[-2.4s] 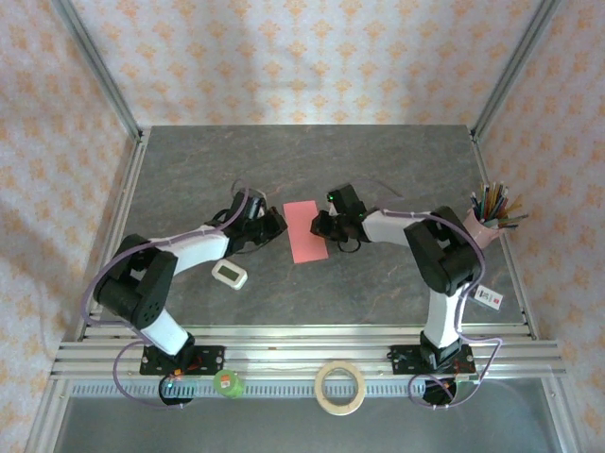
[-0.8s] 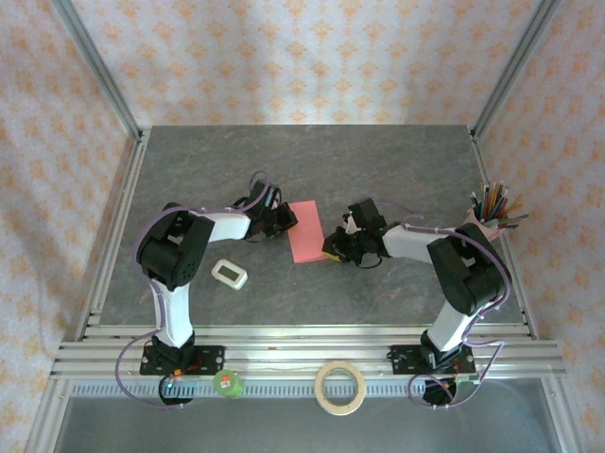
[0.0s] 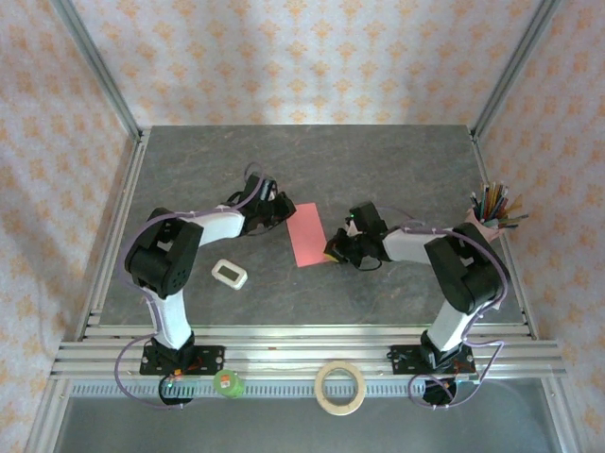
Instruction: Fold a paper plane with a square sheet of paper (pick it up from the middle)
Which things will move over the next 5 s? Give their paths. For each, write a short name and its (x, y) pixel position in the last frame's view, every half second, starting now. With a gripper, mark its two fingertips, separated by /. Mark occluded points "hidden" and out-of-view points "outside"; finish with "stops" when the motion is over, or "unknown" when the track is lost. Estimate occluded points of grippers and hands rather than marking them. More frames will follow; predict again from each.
robot's left gripper: (292, 210)/(293, 209) (290, 217)/(291, 217) (291, 217)/(292, 216) (291, 217)/(292, 216) (291, 217)/(292, 217) (291, 217)/(292, 217) (291, 217)/(292, 217) (292, 216)/(293, 215) (296, 215)/(297, 214) (298, 221)/(299, 220) (299, 221)/(299, 220)
robot's right gripper: (325, 254)/(325, 254) (321, 251)/(321, 251) (307, 244)/(307, 244) (299, 243)/(300, 243) stops

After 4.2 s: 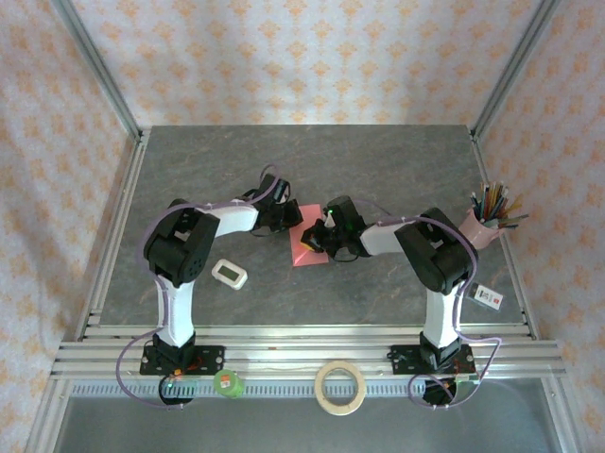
robot's left gripper: (298, 220)/(299, 219) (299, 221)/(299, 220) (299, 221)/(299, 220) (299, 221)/(299, 220) (299, 221)/(299, 221) (298, 221)/(299, 221) (299, 221)/(299, 220) (299, 220)/(299, 220) (274, 194)/(277, 192) (282, 215)/(282, 215) (296, 231)/(296, 231)

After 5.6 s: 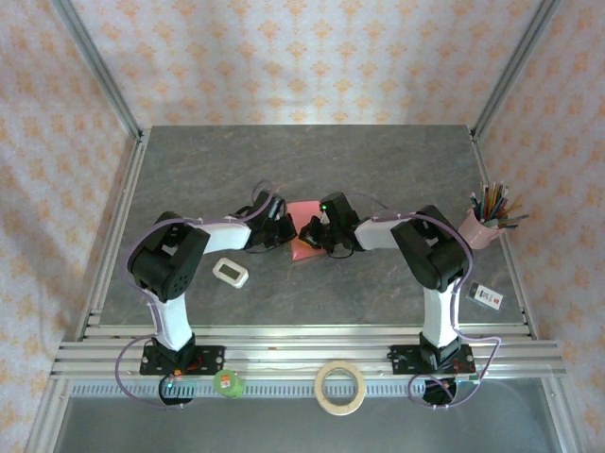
robot's left gripper: (293, 234)/(293, 234) (293, 233)/(293, 233) (294, 233)/(294, 233) (294, 232)/(294, 232) (296, 225)/(296, 225) (306, 236)/(307, 236) (307, 244)/(307, 244) (304, 246)/(304, 246) (304, 247)/(304, 247) (303, 249)/(303, 249) (299, 253)/(299, 253)
robot's right gripper: (300, 239)/(300, 239) (307, 234)/(307, 235) (308, 226)/(308, 226) (311, 226)/(311, 227) (312, 232)/(313, 233) stops

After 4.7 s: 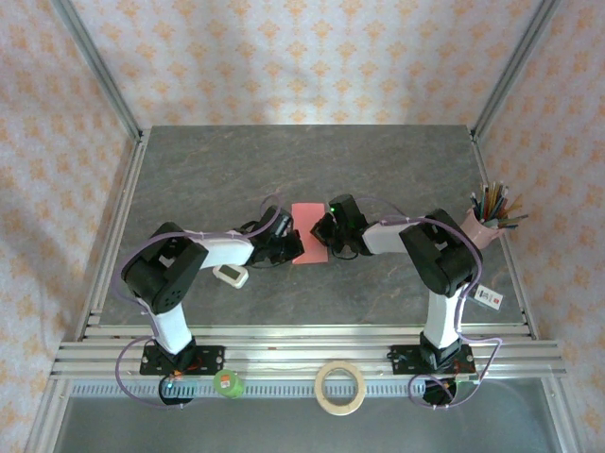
robot's left gripper: (301, 251)/(301, 251) (297, 256)/(297, 256) (287, 259)/(287, 259) (307, 244)/(307, 244) (311, 248)/(311, 248) (310, 250)/(310, 250) (301, 258)/(301, 258) (297, 250)/(297, 250) stops

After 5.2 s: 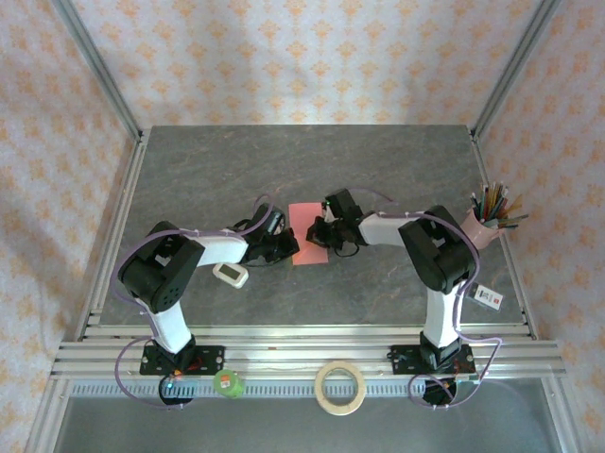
pink folded paper: (307, 233) (307, 233) (307, 233) (307, 233) (307, 233) (307, 233) (307, 234) (306, 234) (304, 223) (296, 194) (294, 192)
robot's left gripper: (296, 250)/(296, 250) (297, 249)/(297, 249) (299, 233)/(306, 229) (295, 232)/(299, 230) (293, 237)/(294, 237) (294, 237)/(294, 237) (294, 237)/(294, 237) (293, 237)/(293, 237) (274, 212)/(286, 204) (278, 211)/(292, 197) (288, 202)/(293, 195)
robot's right gripper: (309, 239)/(309, 239) (332, 223)/(333, 223) (327, 227)/(334, 231) (318, 228)/(324, 233) (316, 239)/(321, 244) (314, 238)/(317, 241) (309, 232)/(311, 235) (308, 237)/(310, 238) (306, 223)/(306, 223) (300, 197)/(300, 197) (299, 195)/(299, 195)

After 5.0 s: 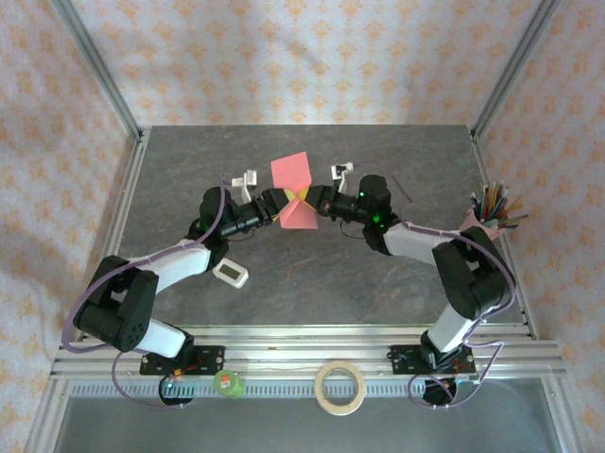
pink folded paper: (294, 192) (288, 191) (282, 190) (281, 195) (287, 210) (293, 224) (298, 225) (303, 227) (303, 228) stops
robot's left gripper: (288, 202)/(293, 195) (289, 199)/(291, 197) (287, 201)/(287, 201) (263, 188)/(263, 188) (270, 206)/(270, 206) (301, 228)/(309, 230) (301, 220)/(316, 219) (250, 227)/(275, 215) (252, 226)/(277, 214) (261, 242)/(281, 229) (276, 249)/(290, 241)
robot's right gripper: (299, 195)/(299, 195) (302, 194)/(302, 195) (314, 189)/(319, 195) (339, 185)/(354, 197) (353, 190)/(369, 204) (359, 190)/(375, 204) (352, 196)/(366, 208) (310, 226)/(315, 228) (308, 232)/(312, 234) (302, 234)/(307, 235) (306, 226)/(310, 228)

